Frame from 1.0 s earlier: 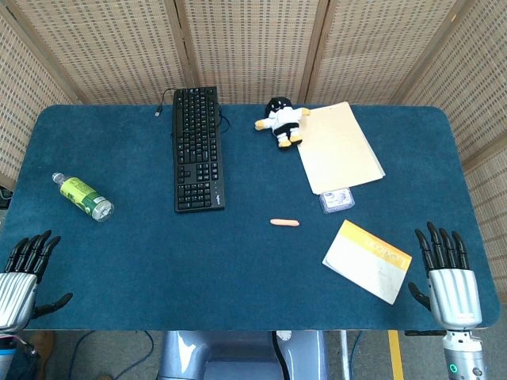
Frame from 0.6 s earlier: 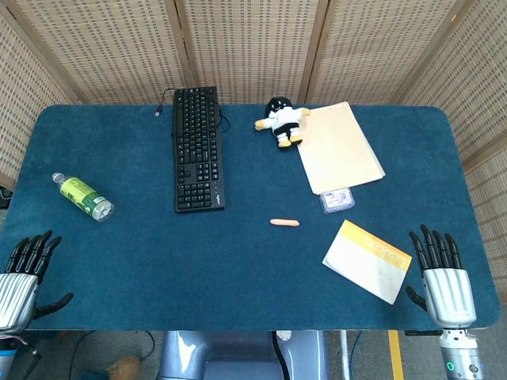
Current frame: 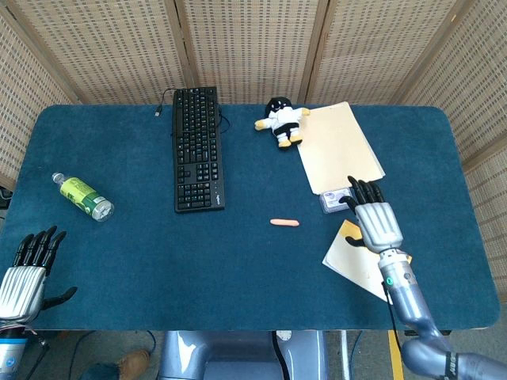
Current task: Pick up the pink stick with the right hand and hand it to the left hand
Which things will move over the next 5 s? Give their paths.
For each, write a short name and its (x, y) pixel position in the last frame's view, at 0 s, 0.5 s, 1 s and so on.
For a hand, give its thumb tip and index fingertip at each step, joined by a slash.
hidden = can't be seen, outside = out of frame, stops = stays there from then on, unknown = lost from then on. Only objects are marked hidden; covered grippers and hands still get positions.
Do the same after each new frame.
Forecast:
pink stick: (284, 222) (284, 222) (284, 222) (285, 223) (283, 225) (271, 224) (241, 220) (210, 223) (208, 230) stops
left robot hand: (77, 288)/(66, 232) (76, 285)/(66, 230) (76, 284)/(66, 230) (75, 284)/(64, 230) (76, 283)/(65, 228) (82, 272)/(77, 217) (108, 241)/(119, 190) (142, 233)/(161, 189) (185, 237)/(197, 212) (191, 234)/(201, 217) (204, 235)/(212, 222)
right robot hand: (346, 238)/(340, 201) (301, 226)/(299, 211) (294, 227)/(291, 217) (292, 228)/(289, 218) (290, 229)/(287, 220) (277, 228)/(275, 219) (248, 225)/(247, 216) (216, 229)/(216, 219) (215, 235)/(215, 226) stops

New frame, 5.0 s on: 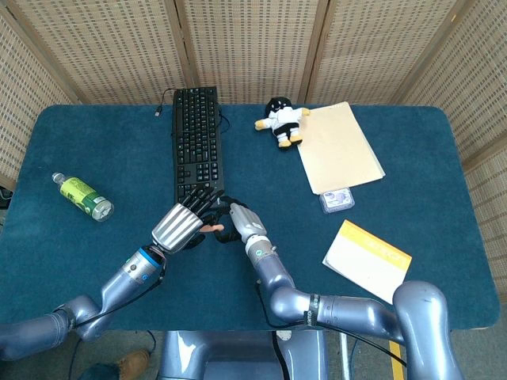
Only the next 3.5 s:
pink stick: (209, 228) (210, 229) (212, 229) (214, 229) (216, 228) (218, 225) (210, 216) (181, 203)
left robot hand: (204, 235)/(212, 222) (205, 234)/(212, 222) (208, 234)/(214, 224) (211, 234)/(217, 225) (212, 231)/(218, 224) (210, 228)/(215, 220) (194, 216)/(198, 207) (168, 200)/(172, 192)
right robot hand: (216, 233)/(216, 223) (217, 233)/(218, 224) (219, 233)/(219, 224) (220, 233)/(220, 223) (222, 232)/(222, 223) (226, 230)/(226, 221) (239, 227)/(237, 218) (259, 224)/(258, 215)

